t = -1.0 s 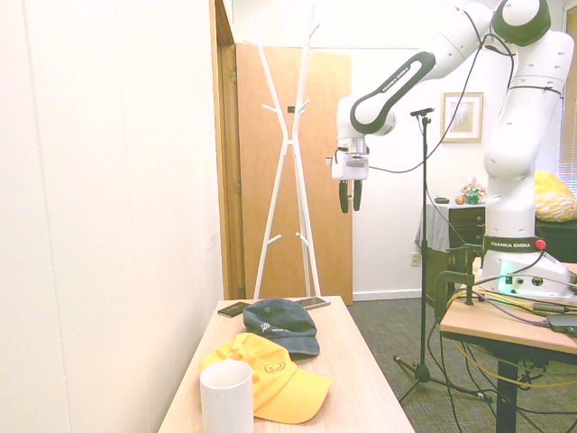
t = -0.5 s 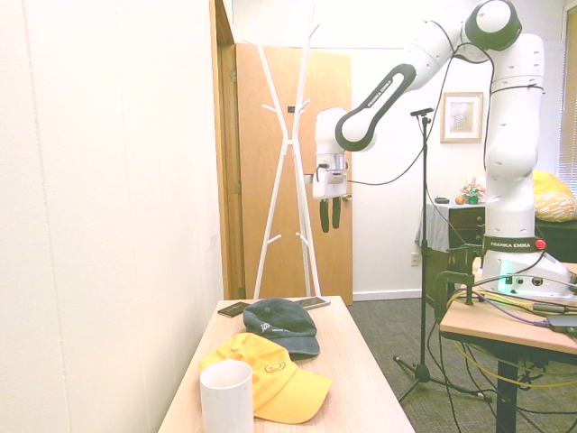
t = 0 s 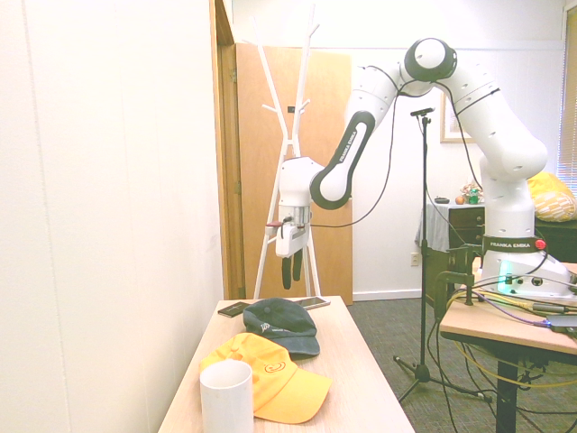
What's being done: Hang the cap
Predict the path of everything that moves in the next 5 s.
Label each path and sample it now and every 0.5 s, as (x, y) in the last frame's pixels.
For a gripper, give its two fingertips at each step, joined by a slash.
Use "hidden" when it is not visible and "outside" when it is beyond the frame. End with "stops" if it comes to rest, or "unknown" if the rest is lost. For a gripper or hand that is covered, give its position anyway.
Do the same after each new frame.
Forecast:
dark baseball cap: (280, 327) (280, 327) (280, 327) (281, 328) (282, 311) (283, 296) (290, 200) (285, 118) (293, 102) (299, 123) (299, 128)
robot gripper: (288, 290)/(297, 281) (276, 311)/(284, 300) (278, 318)/(285, 306) (282, 318)/(288, 309) (286, 288)/(289, 282) (289, 261)/(290, 258) (292, 184)/(294, 182) (286, 105)/(288, 104) (292, 91)/(294, 91) (298, 112)/(300, 111) (301, 120)/(300, 118)

